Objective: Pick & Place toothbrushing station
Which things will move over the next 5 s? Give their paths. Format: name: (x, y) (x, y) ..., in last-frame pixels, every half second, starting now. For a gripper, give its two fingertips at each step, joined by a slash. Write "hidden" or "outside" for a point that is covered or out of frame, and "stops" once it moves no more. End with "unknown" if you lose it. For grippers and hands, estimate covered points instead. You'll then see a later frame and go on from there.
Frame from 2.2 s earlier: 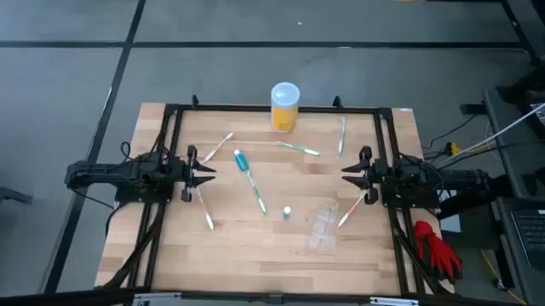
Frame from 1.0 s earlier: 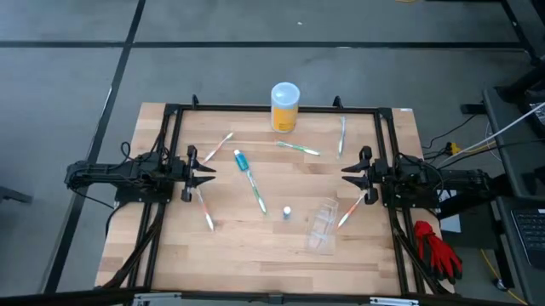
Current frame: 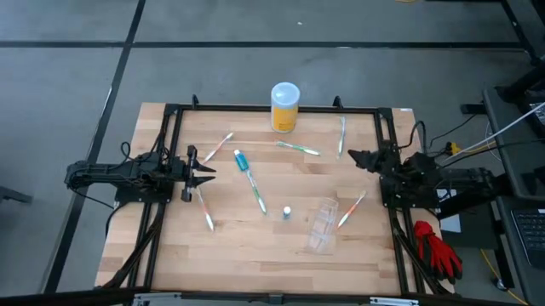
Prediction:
robot's left gripper: (217, 173)/(216, 178) (206, 162)/(204, 168) (125, 138)/(122, 145) (166, 118)/(166, 125) (215, 119)/(217, 124) (244, 190)/(243, 195) (270, 194)/(267, 199) (252, 182)/(251, 187) (222, 175)/(222, 180) (212, 178)/(212, 183) (207, 176)/(207, 182)
robot's right gripper: (352, 151)/(349, 151) (389, 131)/(383, 128) (419, 108)/(415, 100) (421, 95)/(419, 87) (388, 123)/(388, 118) (372, 143)/(370, 137) (373, 154)/(373, 149) (349, 181)/(348, 174) (309, 196)/(307, 188) (291, 209)/(287, 202) (283, 209)/(280, 202)

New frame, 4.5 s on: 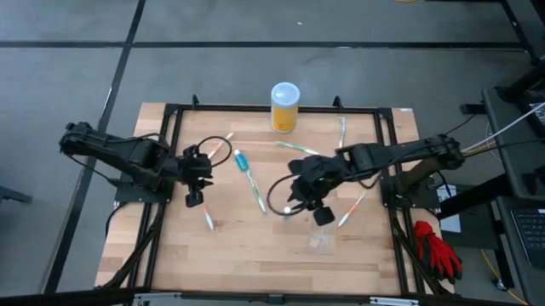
robot's left gripper: (212, 178)/(212, 183) (207, 176)/(207, 182) (196, 179)/(196, 185) (197, 184)/(197, 190) (203, 190)/(203, 195) (203, 188)/(204, 194) (204, 184)/(204, 190) stops
robot's right gripper: (291, 209)/(287, 202) (283, 209)/(280, 202) (283, 213)/(282, 207) (284, 221)/(283, 215) (283, 209)/(281, 202) (286, 211)/(286, 204) (288, 217)/(287, 210) (287, 213)/(286, 207) stops

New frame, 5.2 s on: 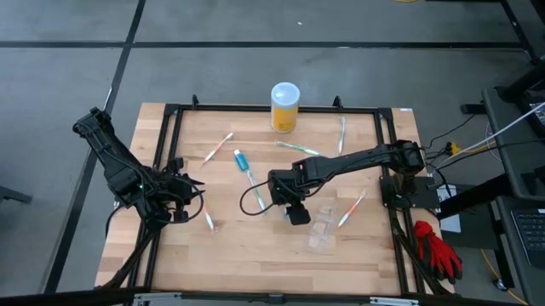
small teal toothpaste tube with white cap: (287, 212) (287, 212) (287, 212) (309, 205) hidden (326, 236) (325, 233) (324, 231) (324, 230) (324, 228) (324, 226)
robot's left gripper: (204, 184)/(204, 190) (204, 185)/(204, 191) (204, 186)/(204, 192) (206, 182)/(207, 187) (212, 179)/(214, 184) (218, 178)/(220, 183) stops
robot's right gripper: (287, 214)/(285, 204) (288, 216)/(286, 207) (287, 212)/(286, 207) (312, 209)/(311, 202) (327, 225)/(325, 218) (329, 230)/(328, 223) (328, 229)/(326, 223) (327, 232)/(326, 225) (327, 231)/(325, 224) (327, 231)/(326, 223) (326, 226)/(325, 218)

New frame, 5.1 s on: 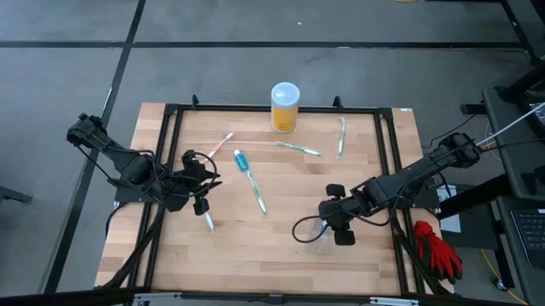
teal toothpaste tube with white cap: (241, 160) (241, 160) (241, 160) (241, 160) (241, 160) (241, 160) (241, 160) (241, 158) hidden (259, 197) (263, 200)
robot's left gripper: (220, 176)/(222, 182) (225, 170)/(227, 176) (221, 141)/(225, 143) (224, 150)/(229, 152) (228, 154)/(233, 154) (235, 162)/(244, 162) (237, 164)/(246, 164) (239, 160)/(247, 161) (245, 156)/(251, 161) (255, 188)/(257, 196) (263, 202)/(262, 209)
robot's right gripper: (326, 226)/(325, 218) (312, 209)/(312, 200) (308, 170)/(310, 162) (304, 159)/(305, 152) (303, 157)/(304, 150) (303, 158)/(304, 150) (302, 156)/(303, 149) (302, 154)/(303, 147) (302, 153)/(303, 145) (309, 182)/(306, 172) (294, 203)/(290, 193)

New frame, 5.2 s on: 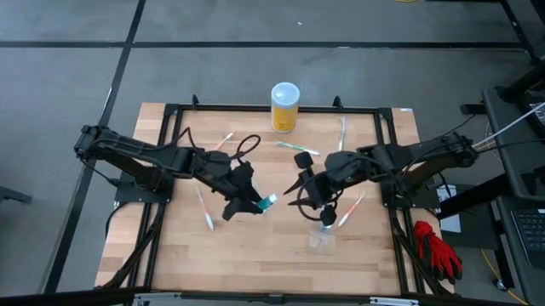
teal toothpaste tube with white cap: (266, 202) (264, 209) (265, 209) (264, 211) (264, 211) (264, 211) (265, 210) (266, 210) (268, 214) (284, 218) (310, 221)
robot's left gripper: (263, 204)/(262, 211) (261, 210)/(259, 218) (261, 210)/(259, 218) (262, 213)/(258, 221) (262, 211)/(259, 219) (263, 211)/(259, 219) (263, 211)/(259, 219) (263, 211)/(259, 219) (256, 203)/(253, 213) (233, 178)/(233, 190) (225, 173)/(225, 184)
robot's right gripper: (288, 205)/(284, 195) (285, 208)/(281, 198) (283, 211)/(279, 196) (280, 214)/(274, 194) (275, 215)/(269, 195) (273, 214)/(269, 198) (273, 213)/(270, 202) (272, 211)/(270, 203) (273, 210)/(271, 203) (285, 215)/(283, 208) (309, 220)/(308, 214)

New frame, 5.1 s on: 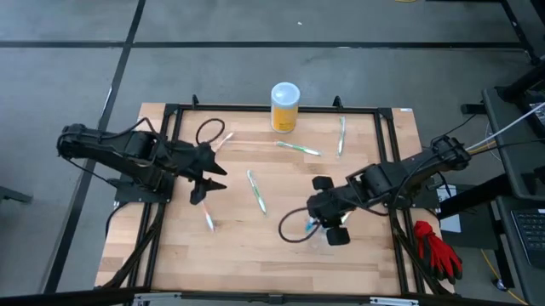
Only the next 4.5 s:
small teal toothpaste tube with white cap: (326, 225) (326, 225) (326, 225) (326, 225) (327, 226) (327, 226) (328, 227) (328, 227) (328, 228) (339, 237)
teal toothpaste tube with white cap: (315, 222) (323, 219) (326, 222) (324, 224) (331, 224) (332, 222) (334, 219) (335, 217) (331, 220) (340, 232)
clear plastic organizer: (323, 226) (323, 226) (323, 226) (324, 226) (327, 227) (327, 227) (328, 227) (328, 227) (329, 228) (339, 235)
robot's right gripper: (313, 223)/(312, 216) (321, 214)/(321, 207) (326, 221)/(326, 215) (324, 224)/(324, 218) (330, 221)/(331, 215) (338, 225)/(338, 219) (340, 225)/(341, 219) (334, 215)/(336, 209) (330, 219)/(331, 213) (338, 230)/(340, 224)

